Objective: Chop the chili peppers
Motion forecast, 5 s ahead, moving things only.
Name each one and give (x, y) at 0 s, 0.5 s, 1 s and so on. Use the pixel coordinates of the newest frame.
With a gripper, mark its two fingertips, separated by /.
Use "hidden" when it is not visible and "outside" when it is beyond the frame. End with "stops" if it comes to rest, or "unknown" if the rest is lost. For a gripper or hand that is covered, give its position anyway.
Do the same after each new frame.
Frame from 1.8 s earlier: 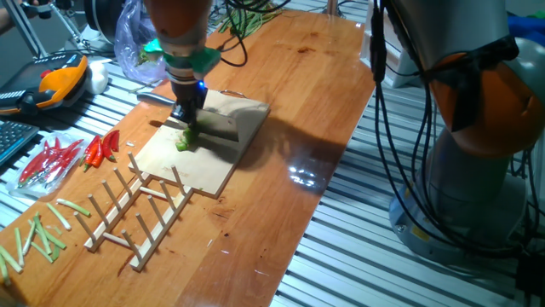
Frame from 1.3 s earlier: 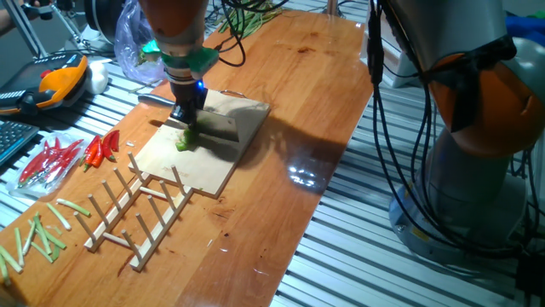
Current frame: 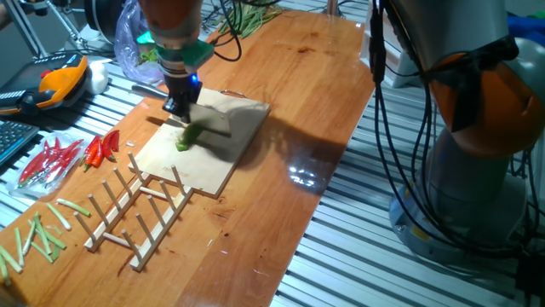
gripper: (184, 121)/(185, 120) (182, 123)/(182, 123) (182, 126)/(183, 125) (183, 130)/(184, 129) (184, 126)/(184, 125) (186, 120)/(187, 119) (188, 125)/(189, 124) (188, 128)/(189, 127) (187, 109)/(187, 109) (187, 116)/(188, 116) (189, 121)/(189, 120)

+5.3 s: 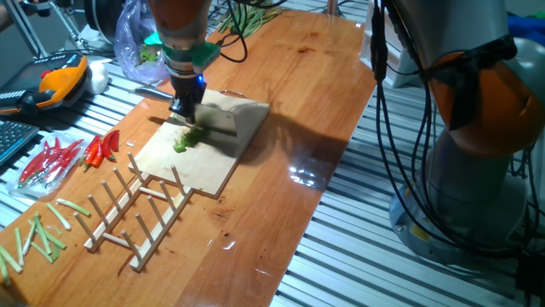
steel cleaver: (195, 113) (197, 115) (195, 111) (188, 102) (180, 103) (173, 103) (173, 103) (173, 102) (161, 110) (145, 120) (136, 133)
gripper: (189, 122)/(189, 121) (192, 125)/(192, 124) (189, 123)/(189, 123) (175, 108)/(176, 108) (169, 112)/(169, 112) (168, 115)/(169, 115) (168, 115)/(169, 114) (168, 115)/(168, 115) (143, 110)/(144, 109) (134, 127)/(135, 126) (126, 147)/(127, 146)

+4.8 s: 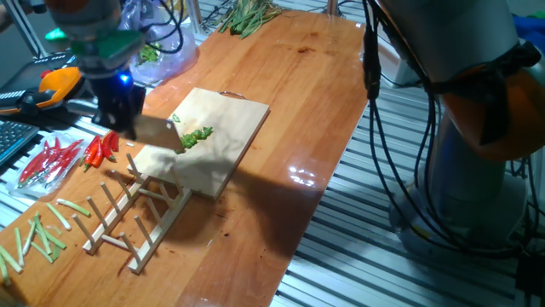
steel cleaver: (136, 126) (135, 143) (139, 152) (143, 159) (144, 167) (144, 174) (145, 179) stops
gripper: (131, 135)/(131, 134) (127, 151)/(128, 150) (136, 160)/(137, 159) (137, 168)/(138, 167) (139, 175)/(140, 174) (140, 179)/(141, 178) (143, 183)/(144, 182) (144, 184)/(146, 182) (138, 184)/(147, 175) (130, 171)/(146, 157) (129, 143)/(137, 135)

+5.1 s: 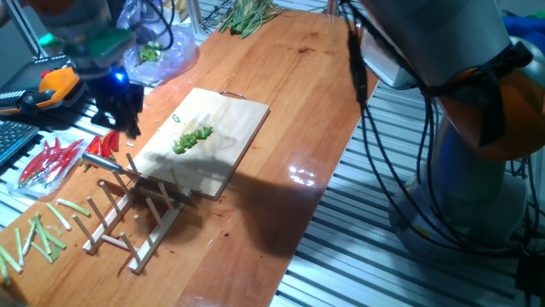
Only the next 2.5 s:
gripper: (131, 134)/(136, 130) (144, 103)/(144, 103) (147, 98)/(147, 98) (144, 100)/(144, 100) stops

